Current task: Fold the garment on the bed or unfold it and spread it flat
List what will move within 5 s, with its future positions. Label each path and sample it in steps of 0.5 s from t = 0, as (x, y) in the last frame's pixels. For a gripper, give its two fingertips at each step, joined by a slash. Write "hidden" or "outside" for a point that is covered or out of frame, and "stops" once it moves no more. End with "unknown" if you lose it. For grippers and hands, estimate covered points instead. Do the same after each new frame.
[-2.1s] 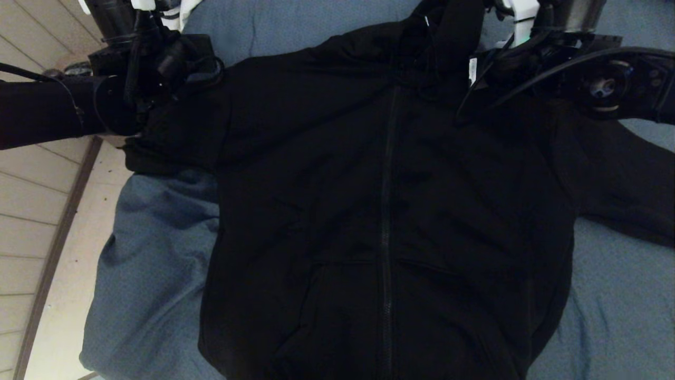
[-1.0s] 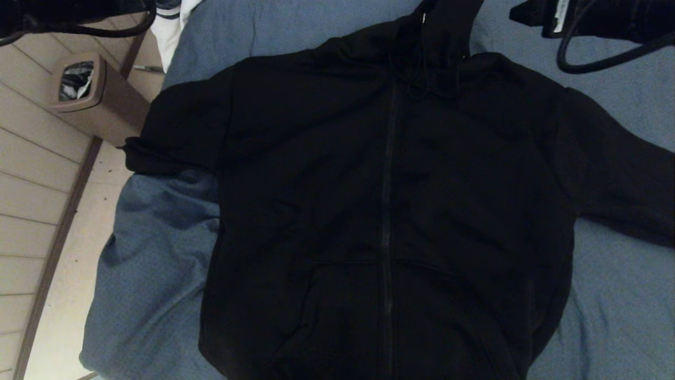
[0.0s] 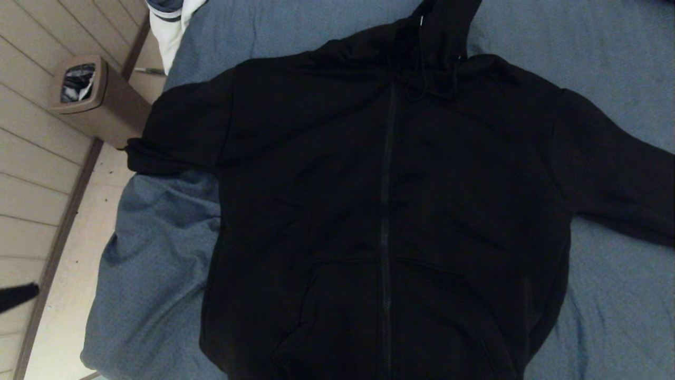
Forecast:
robot's left gripper: (28, 287)/(29, 286) outside (24, 377)/(25, 377) (44, 367)/(46, 367) (69, 338)/(70, 338) (81, 327)/(82, 327) (87, 328)/(88, 328) (91, 330)/(92, 329) stops
robot's right gripper: outside (664, 379)/(666, 377) outside outside outside (513, 362)/(544, 348) (487, 342)/(534, 324) (480, 343)/(532, 323) (492, 351)/(548, 326) (504, 344)/(536, 329) (520, 322)/(523, 321)

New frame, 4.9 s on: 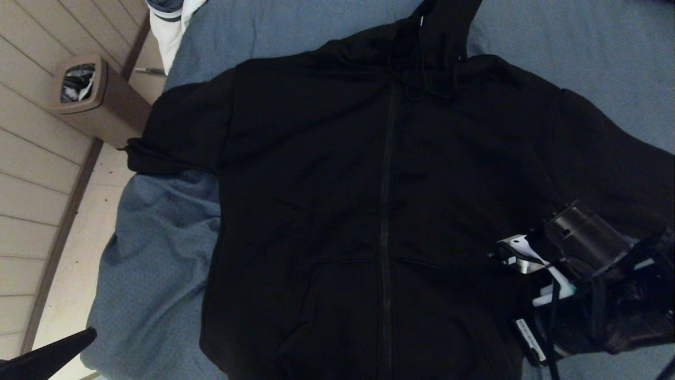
black zip-up hoodie: (390, 211) (396, 213) (411, 219) (421, 225) stops
robot's left gripper: (91, 329)/(93, 329) (95, 333)/(96, 333) (99, 335)/(100, 335) (100, 337)/(101, 337) (100, 337)/(101, 337) (101, 337)/(102, 336) (104, 331)/(105, 331) (99, 312)/(100, 311) (26, 297)/(27, 297) (61, 175)/(62, 174) (110, 149)/(111, 149)
robot's right gripper: (517, 330)/(520, 329) (573, 333)/(576, 331) outside outside outside (614, 357)/(661, 321) (620, 343)/outside (600, 284)/(650, 263) outside (644, 155)/(647, 155) (506, 66)/(508, 67)

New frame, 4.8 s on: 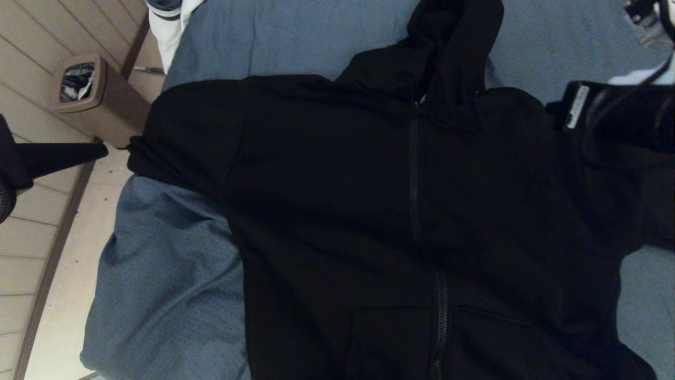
robot's left gripper: (101, 145)/(102, 145) (118, 154)/(119, 153) (114, 152)/(115, 152) (99, 169)/(100, 169) (82, 175)/(83, 174) (90, 177)/(92, 177) (86, 172)/(87, 171) (27, 155)/(28, 155) outside outside outside
robot's right gripper: (553, 106)/(555, 107) (464, 42)/(466, 42) (417, 69)/(419, 69) (368, 64)/(370, 64) (329, 65)/(331, 65) (388, 51)/(390, 50) (416, 9)/(418, 9) outside outside outside outside

